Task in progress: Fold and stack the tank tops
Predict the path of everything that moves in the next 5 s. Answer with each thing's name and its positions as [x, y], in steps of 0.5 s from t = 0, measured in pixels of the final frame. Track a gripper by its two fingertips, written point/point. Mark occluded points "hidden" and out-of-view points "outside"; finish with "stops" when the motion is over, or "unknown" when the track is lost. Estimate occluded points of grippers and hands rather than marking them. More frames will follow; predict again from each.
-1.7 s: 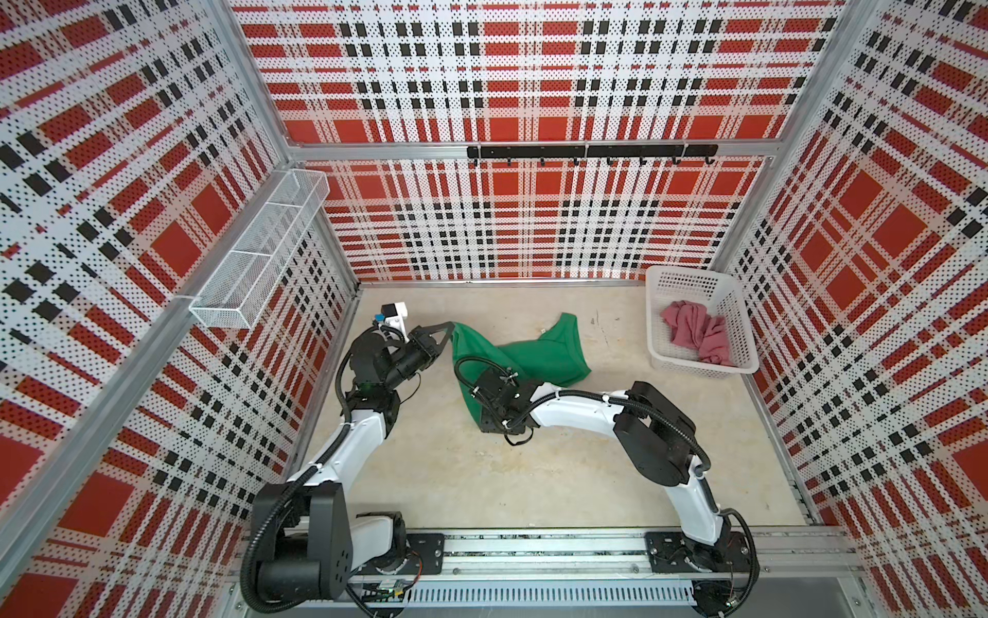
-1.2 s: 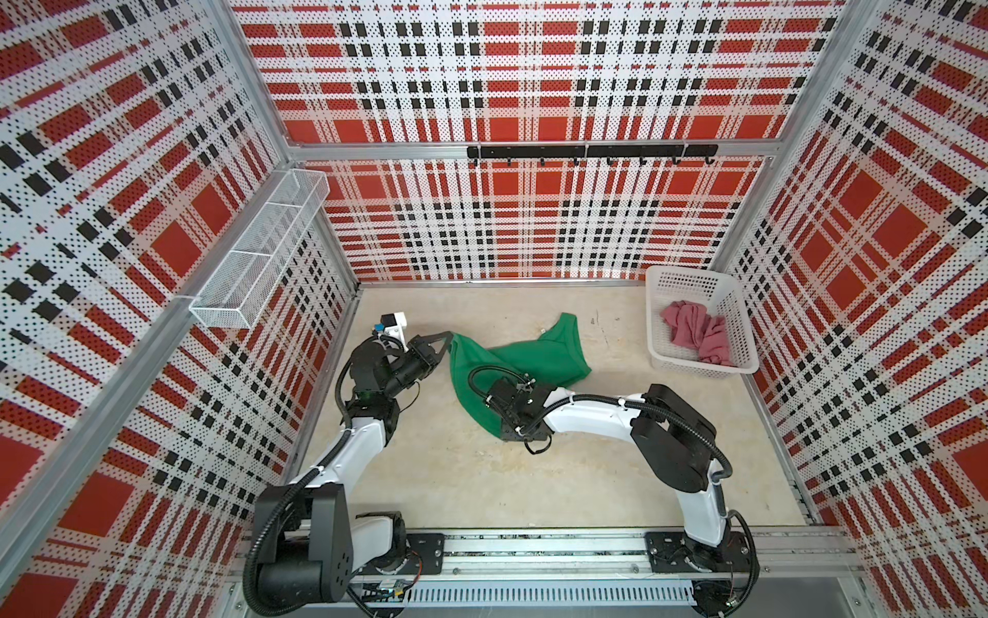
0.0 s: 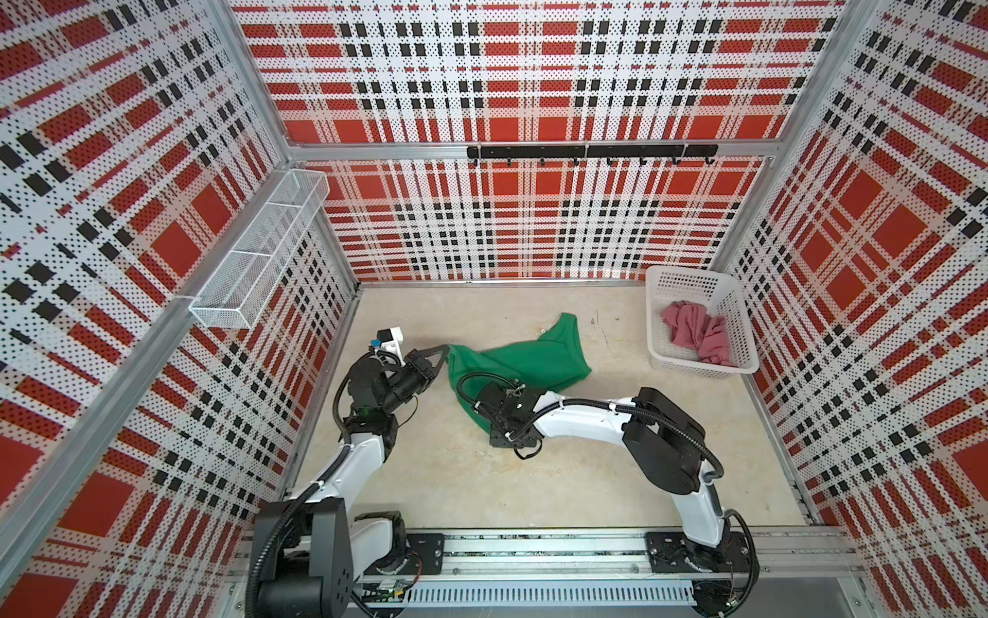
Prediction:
green tank top: [517, 368] [508, 342] [499, 316] [504, 307] [512, 311] [500, 330] [512, 378] [521, 393] [517, 380] stops
robot's left gripper: [447, 349]/[447, 348] [458, 333]/[458, 333] [449, 234]/[449, 234] [420, 215]/[421, 215] [414, 233]/[414, 233] [394, 253]/[394, 253] [418, 281]/[418, 281] [453, 307]/[453, 306] [451, 280]/[468, 270] [463, 331]/[480, 322] [466, 342]/[480, 333]
robot's right gripper: [506, 438]/[509, 438] [530, 408]/[532, 408] [573, 317]/[575, 317] [600, 255]/[602, 254] [611, 250]/[613, 249] [616, 279]/[618, 278] [605, 297]/[607, 296] [571, 309]/[572, 309] [558, 290]/[578, 287] [565, 323]/[571, 322] [560, 373]/[561, 373]

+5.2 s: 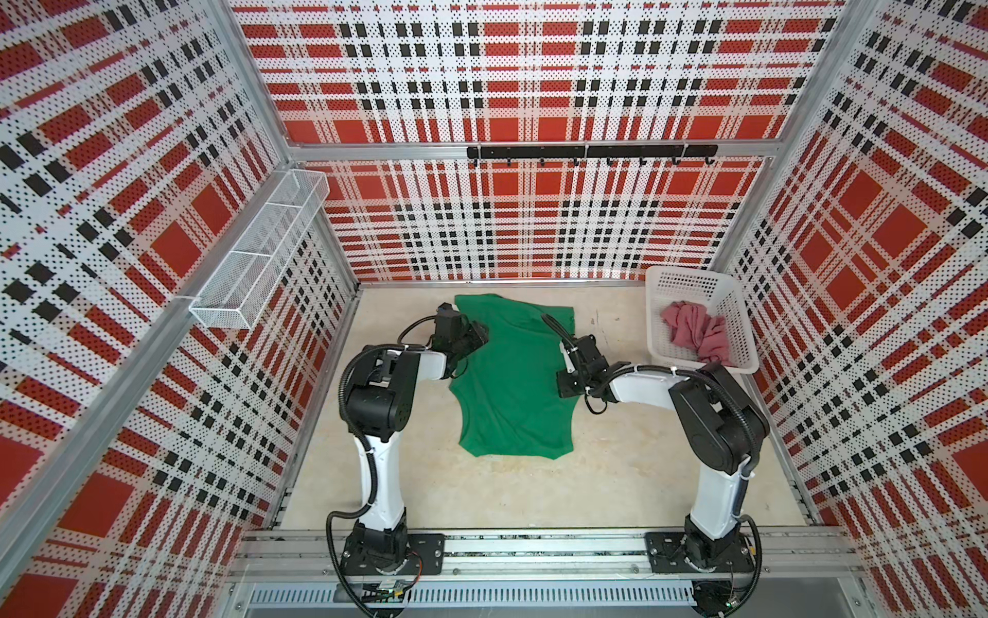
green tank top: [516, 375] [509, 365] [505, 358] [503, 360] [505, 362] [515, 380] [520, 382] stops
robot's left gripper: [475, 336]/[487, 328] [505, 312]/[519, 305] [504, 303]/[528, 301] [475, 374]/[495, 364] [439, 382]/[454, 363] [426, 352]/[440, 334] [442, 333]/[464, 319] [468, 373]/[490, 360] [451, 368]/[469, 353] [452, 366]/[470, 352] [485, 380]/[508, 370]
robot's right gripper: [560, 383]/[562, 383] [517, 451]/[522, 450] [554, 373]/[564, 373] [564, 358]/[575, 356] [586, 381]/[587, 381] [598, 418]/[599, 418] [627, 422]/[633, 423] [561, 394]/[569, 394] [596, 392]/[606, 393] [610, 381]/[622, 383] [586, 355]/[596, 356]

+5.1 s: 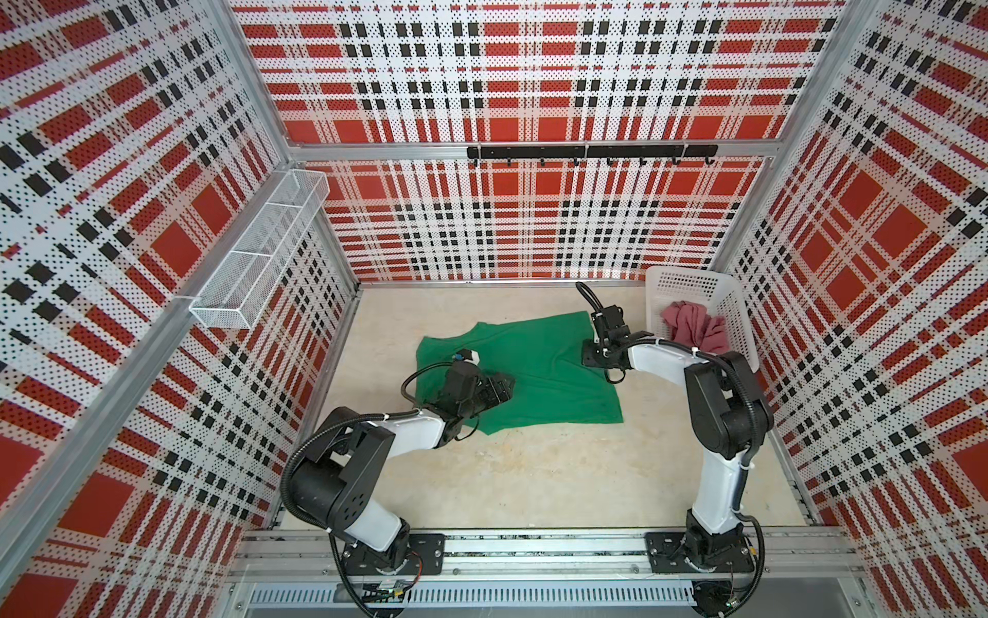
robot's left gripper: [490, 391]/[513, 381] [505, 408]/[528, 397] [503, 414]/[525, 403] [493, 416]/[516, 406] [494, 414]/[518, 405] [482, 414]/[507, 406] [461, 427]/[484, 418] [459, 453]/[475, 446] [466, 436]/[480, 430] [476, 429]/[480, 427] [474, 428]/[476, 428]
robot's right gripper: [586, 355]/[596, 356] [586, 355]/[595, 357] [594, 353]/[595, 353] [599, 342]/[605, 342] [585, 370]/[593, 370] [607, 396]/[622, 397] [612, 421]/[628, 424] [611, 430]/[625, 434] [610, 434]/[624, 436] [606, 435]/[620, 437] [607, 432]/[609, 432]

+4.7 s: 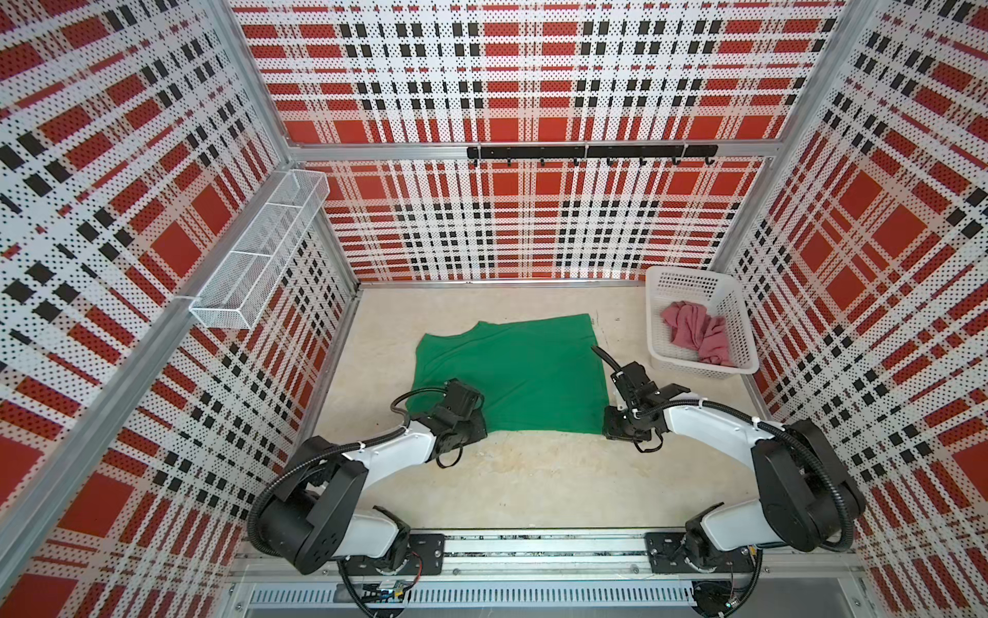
green tank top: [513, 379] [513, 381] [513, 383] [519, 379] [519, 377] [511, 399] stops
robot's left gripper: [476, 428]/[478, 427] [473, 429]/[474, 429] [469, 433]/[470, 433] [475, 412]/[476, 412] [471, 413]/[473, 413] [469, 460]/[485, 458] [468, 466]/[484, 461] [483, 451]/[496, 450] [467, 452]/[482, 452] [470, 460]/[488, 466] [471, 461]/[483, 465]
robot's right gripper: [603, 432]/[616, 434] [609, 435]/[610, 435] [615, 435]/[617, 436] [614, 412]/[616, 412] [612, 406]/[613, 406] [616, 445]/[617, 445] stops

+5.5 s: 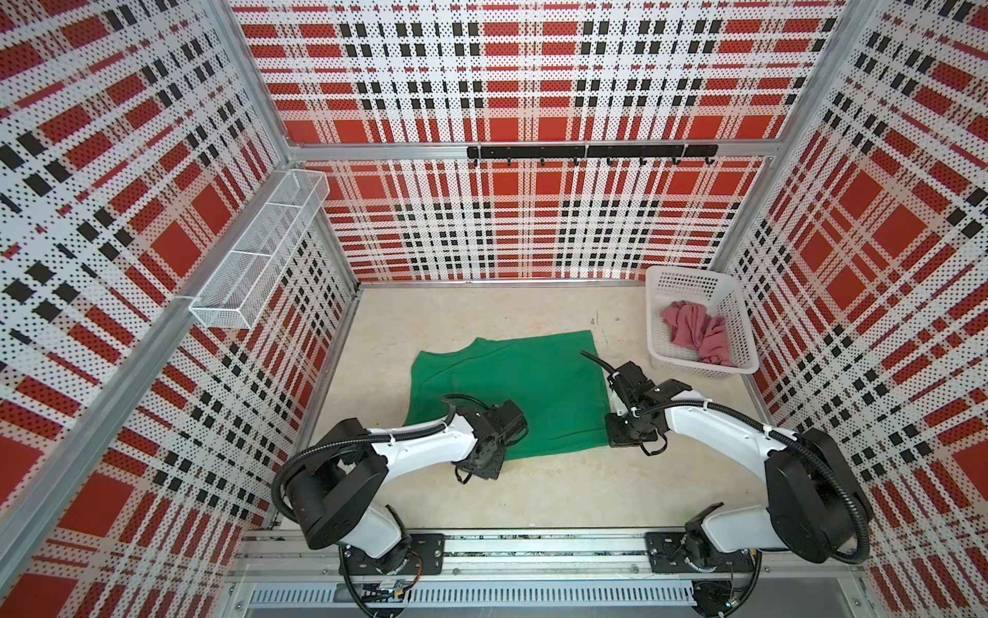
green tank top: [509, 399] [509, 397] [513, 386] [515, 378] [517, 376] [517, 375] [521, 396] stops
robot's left gripper: [476, 465]/[483, 468] [477, 459]/[477, 459] [476, 425]/[476, 425] [478, 400]/[479, 401] [461, 360]/[485, 372] [477, 389]/[499, 390] [466, 418]/[488, 414] [465, 403]/[487, 399] [485, 345]/[504, 345] [488, 357]/[503, 357] [498, 354]/[501, 354]
robot's right gripper: [615, 440]/[616, 440] [616, 439]/[617, 439] [610, 403]/[611, 403] [606, 381]/[607, 381] [596, 358]/[610, 356] [583, 382]/[591, 382] [604, 410]/[611, 410] [605, 420]/[614, 421] [602, 363]/[613, 363] stops

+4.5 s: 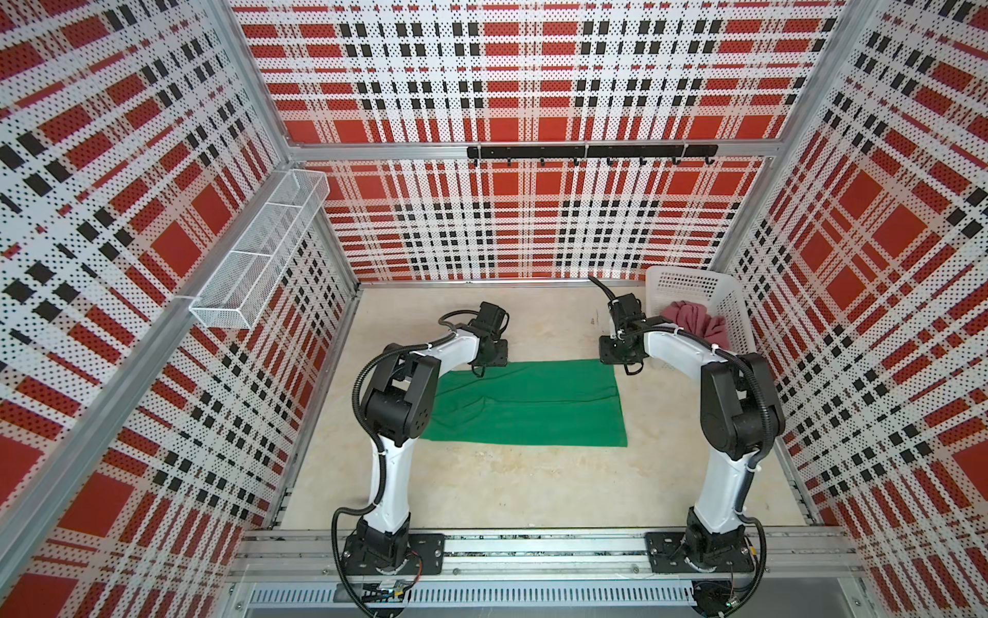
robot's left gripper: [488, 357]/[503, 357] [498, 354]/[501, 354] [499, 354]/[500, 354] [494, 343]/[494, 343] [486, 356]/[486, 356] [474, 390]/[474, 390] [454, 418]/[471, 413] [476, 392]/[492, 387] [457, 393]/[471, 386] [444, 382]/[460, 375] [456, 366]/[470, 360]
robot's right gripper: [602, 356]/[614, 356] [602, 358]/[614, 359] [606, 357]/[607, 357] [609, 353]/[611, 353] [616, 364]/[618, 363] [616, 391]/[618, 391] [615, 413]/[630, 411] [600, 402]/[607, 403] [611, 404]/[620, 405] [597, 397]/[604, 397] [591, 416]/[597, 417]

